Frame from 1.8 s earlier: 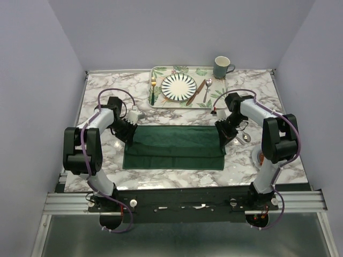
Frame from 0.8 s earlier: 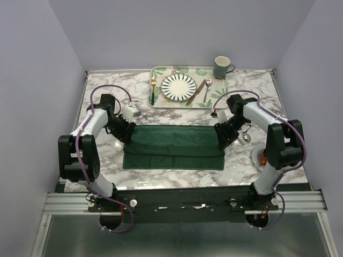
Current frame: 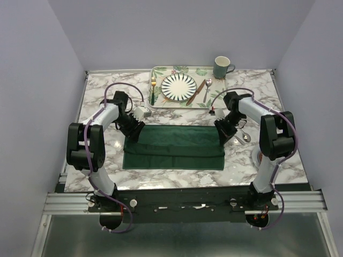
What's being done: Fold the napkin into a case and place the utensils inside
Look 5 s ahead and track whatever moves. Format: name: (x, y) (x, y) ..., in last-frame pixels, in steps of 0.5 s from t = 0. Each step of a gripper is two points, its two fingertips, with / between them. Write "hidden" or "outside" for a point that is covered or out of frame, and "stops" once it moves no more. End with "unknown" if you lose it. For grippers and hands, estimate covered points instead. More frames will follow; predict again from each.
robot's left gripper: (133, 136)/(137, 141) (131, 135)/(136, 140) (131, 135)/(136, 139) (135, 141)/(135, 141) (132, 142)/(134, 145) (133, 137)/(136, 141) (132, 145)/(132, 145) (129, 157)/(129, 160) (126, 154)/(128, 160) (127, 158)/(128, 163) (127, 153)/(129, 158)
robot's right gripper: (221, 145)/(221, 145) (219, 155)/(219, 155) (219, 156)/(219, 156) (220, 154)/(220, 154) (221, 155)/(221, 155) (220, 155)/(220, 155) (222, 156)/(222, 156) (222, 161)/(223, 155) (221, 160)/(222, 152) (219, 163)/(220, 159) (218, 160)/(219, 156)

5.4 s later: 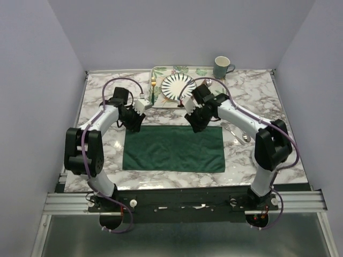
robot's left gripper: (137, 128)/(140, 131) (138, 131)/(139, 131) (136, 108)/(148, 116) (162, 116)/(171, 118) (169, 124)/(176, 118) (164, 125)/(169, 118) (146, 123)/(151, 116) (136, 123)/(141, 115) (133, 123)/(138, 115) (112, 112)/(125, 110) (117, 139)/(124, 139)
robot's right gripper: (194, 132)/(195, 130) (193, 136)/(194, 135) (186, 120)/(196, 111) (176, 114)/(183, 113) (171, 118)/(176, 124) (180, 119)/(184, 126) (187, 118)/(191, 125) (194, 118)/(198, 126) (194, 118)/(198, 125) (197, 111)/(204, 114) (206, 129)/(218, 132)

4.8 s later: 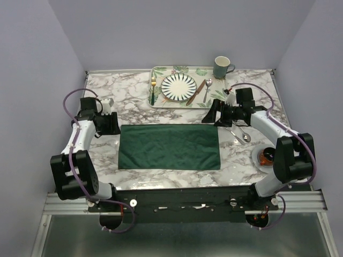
dark green napkin: (169, 147) (169, 147) (163, 145) (164, 144) (170, 144) (176, 146) (182, 147) (182, 147) (181, 148) (181, 150) (181, 150)
robot's left gripper: (112, 133)/(120, 133) (118, 142)/(125, 143) (117, 140)/(117, 140) (123, 128)/(123, 128) (158, 129)/(158, 129) (185, 140)/(185, 140) (185, 139)/(194, 140) (164, 146)/(167, 149) (156, 149)/(158, 150) (172, 136)/(176, 144) (185, 140)/(189, 146)
robot's right gripper: (203, 121)/(214, 124) (207, 133)/(220, 136) (208, 133)/(220, 136) (208, 134)/(220, 137) (207, 134)/(219, 137) (206, 137)/(218, 140) (206, 138)/(218, 141) (205, 120)/(212, 120) (203, 129)/(208, 129) (204, 135)/(214, 134) (208, 149)/(214, 150)

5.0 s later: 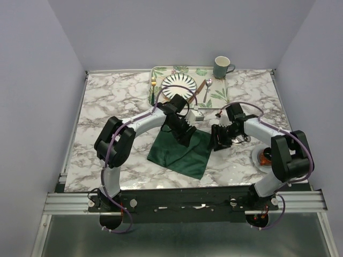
robot's left gripper: (185, 140)/(189, 146) (188, 143)/(191, 147) (194, 148)/(194, 148) (197, 149)/(197, 149) (202, 152)/(202, 152) (205, 154)/(205, 154) (194, 147)/(199, 150) (173, 154)/(180, 155) (173, 156)/(180, 156) (178, 160)/(184, 160) (190, 165)/(195, 168)
robot's right gripper: (208, 149)/(214, 150) (207, 153)/(209, 153) (207, 154)/(207, 154) (208, 154)/(208, 154) (208, 154)/(208, 154) (208, 154)/(208, 154) (209, 154)/(212, 154) (206, 142)/(209, 143) (206, 146)/(208, 147) stops

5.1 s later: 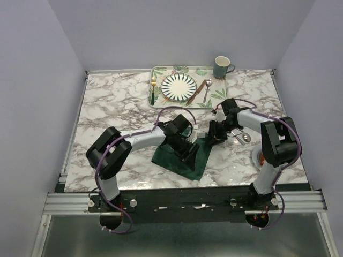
robot's left gripper: (190, 167)/(194, 170) (176, 149)/(180, 154) (174, 152)/(178, 158) (179, 158)/(182, 166) (186, 165)/(187, 174) (189, 170)/(189, 179) (190, 169)/(189, 178) (191, 173)/(190, 182) (191, 179)/(190, 184) (190, 180)/(190, 180) (195, 177)/(195, 177)
robot's right gripper: (206, 145)/(208, 145) (208, 125)/(212, 124) (209, 133)/(213, 132) (210, 135)/(213, 134) (211, 137)/(212, 137) (210, 138)/(213, 138) (211, 139)/(211, 139) (212, 139)/(212, 139) (211, 140)/(211, 140) (211, 140)/(211, 140) (211, 137)/(211, 137)

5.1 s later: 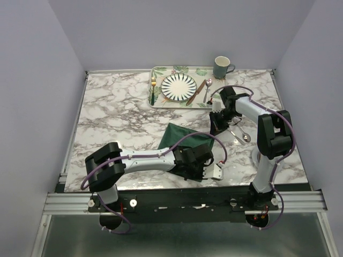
dark green napkin: (184, 152) (185, 152) (186, 151) (185, 150) (184, 150) (181, 149) (178, 149) stops
robot's left gripper: (195, 177)/(195, 177) (198, 177)/(198, 177) (199, 179)/(199, 179) (188, 161)/(189, 170) (173, 164)/(175, 170) (164, 155)/(165, 160) (158, 145)/(159, 154) (167, 126)/(175, 135) (165, 139)/(171, 135) (160, 136)/(164, 132) (162, 137)/(166, 135)
robot's right gripper: (211, 137)/(211, 137) (213, 134)/(213, 134) (214, 137)/(214, 137) (210, 134)/(217, 132) (211, 131)/(214, 131) (213, 147)/(214, 146) (204, 156)/(208, 155) (190, 128)/(197, 124) (184, 140)/(191, 143) (189, 144)/(194, 151) (191, 144)/(196, 150)

